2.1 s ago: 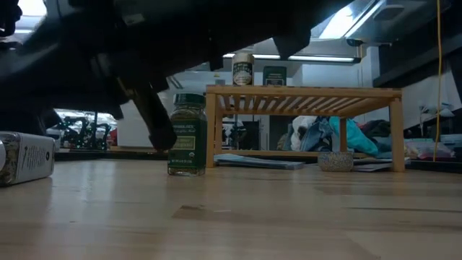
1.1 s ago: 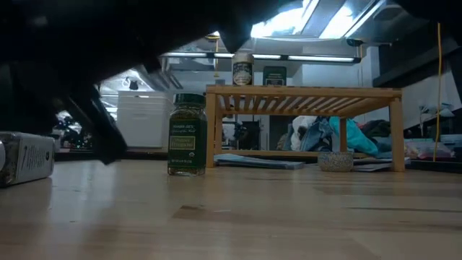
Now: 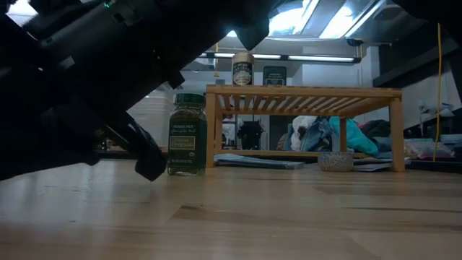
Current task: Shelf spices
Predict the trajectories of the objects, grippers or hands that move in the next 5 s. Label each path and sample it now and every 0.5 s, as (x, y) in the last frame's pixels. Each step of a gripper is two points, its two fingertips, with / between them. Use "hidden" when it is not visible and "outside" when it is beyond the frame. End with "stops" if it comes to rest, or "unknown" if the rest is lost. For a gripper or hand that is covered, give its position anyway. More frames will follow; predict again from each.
robot's right gripper: outside (39, 174)/(39, 174) (40, 166)/(40, 166) (30, 147)/(30, 147) (18, 128)/(18, 128) outside outside outside outside (61, 18)/(61, 18) (45, 88)/(45, 88)

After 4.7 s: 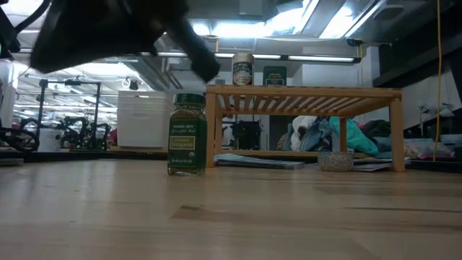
white-lidded bagel seasoning jar: hidden hidden hidden (0, 113) (10, 115) (20, 116) (28, 117) (35, 118) (39, 118) stops
robot's left gripper: outside outside outside outside outside outside outside outside (1, 152)/(1, 152) (1, 143)/(1, 143) (2, 143)/(2, 143)
robot's right gripper: (38, 65)/(38, 65) (45, 94)/(45, 94) (14, 117)/(14, 117) (20, 114)/(20, 114) (42, 121)/(42, 121) (49, 122)/(49, 122) (54, 120)/(54, 120) (59, 121)/(59, 121) (59, 119)/(59, 119) (48, 120)/(48, 120) (53, 122)/(53, 122)

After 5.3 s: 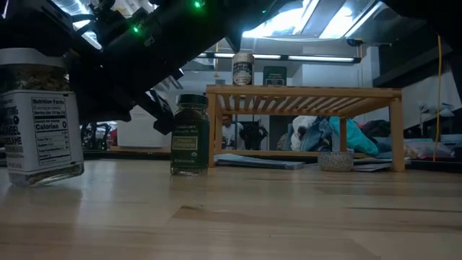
white-lidded bagel seasoning jar: (38, 118) (44, 119) (49, 121) (55, 123) (60, 124) (66, 125) (74, 126) (71, 125) (72, 125) (72, 126) (67, 127)
robot's left gripper: outside (6, 138)/(6, 138) (15, 140)/(15, 140) (27, 146)/(27, 146) (38, 150)/(38, 150) (52, 157)/(52, 157) (56, 160)/(56, 160) (52, 145)/(52, 145) (54, 143)/(54, 143) (62, 108)/(62, 108) (41, 110)/(41, 110)
robot's right gripper: (56, 123)/(56, 123) (58, 126)/(58, 126) (64, 127)/(64, 127) (71, 131)/(71, 131) (77, 134)/(77, 134) (85, 134)/(85, 134) (88, 137)/(88, 137) (78, 129)/(82, 131) (77, 129)/(81, 130) (82, 132)/(87, 134) (85, 134)/(89, 135)

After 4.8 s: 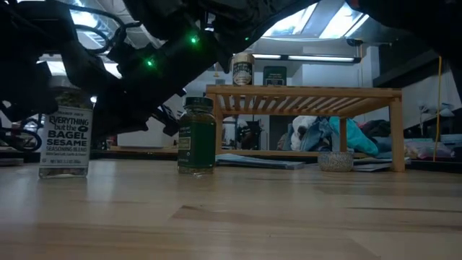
robot's left gripper: (56, 106)/(56, 106) (17, 98)/(17, 98) (23, 58)/(23, 58) (59, 25)/(59, 25) (122, 18)/(119, 13) (152, 16)/(154, 7) (161, 24)/(165, 19) (183, 54)/(185, 49) (208, 68)/(211, 63) (210, 64)/(212, 61) (211, 62)/(213, 58)
robot's right gripper: (83, 134)/(88, 135) (86, 132)/(90, 133) (96, 98)/(100, 100) (136, 10)/(139, 12) outside outside/(201, 1) outside outside outside outside outside

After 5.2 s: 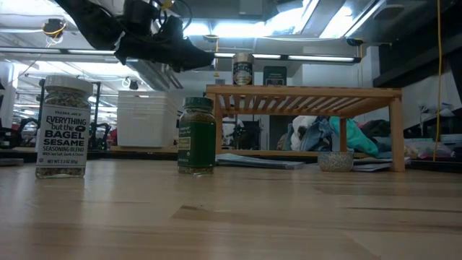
robot's left gripper: (211, 62)/(213, 58) (211, 62)/(213, 58) (211, 62)/(213, 58) (211, 63)/(213, 58) (210, 65)/(212, 61) (222, 79)/(224, 75) (226, 74)/(228, 70) (225, 73)/(228, 66) (231, 75)/(233, 66) (245, 77)/(246, 67) (250, 79)/(251, 70)
robot's right gripper: outside outside outside (353, 0)/(352, 13) (349, 34)/(350, 41) (351, 33)/(350, 40) stops

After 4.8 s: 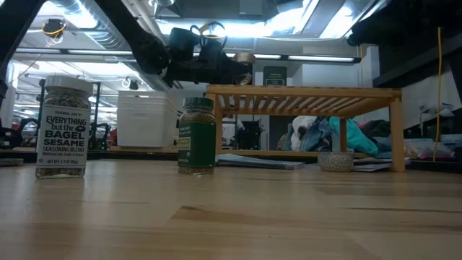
gold-lidded spice jar: (243, 71) (243, 71) (239, 68) (218, 56) (193, 49) (157, 64) (138, 89) (126, 106) (127, 123) (135, 132) (130, 135)
robot's left gripper: (250, 79)/(251, 69) (251, 79)/(253, 71) (251, 81)/(253, 74) (234, 64)/(237, 58) (198, 56)/(202, 50) (163, 75)/(167, 67) (147, 100)/(151, 90) (137, 116)/(140, 107) (140, 132)/(144, 124) (146, 142)/(152, 137) (151, 133)/(157, 128)

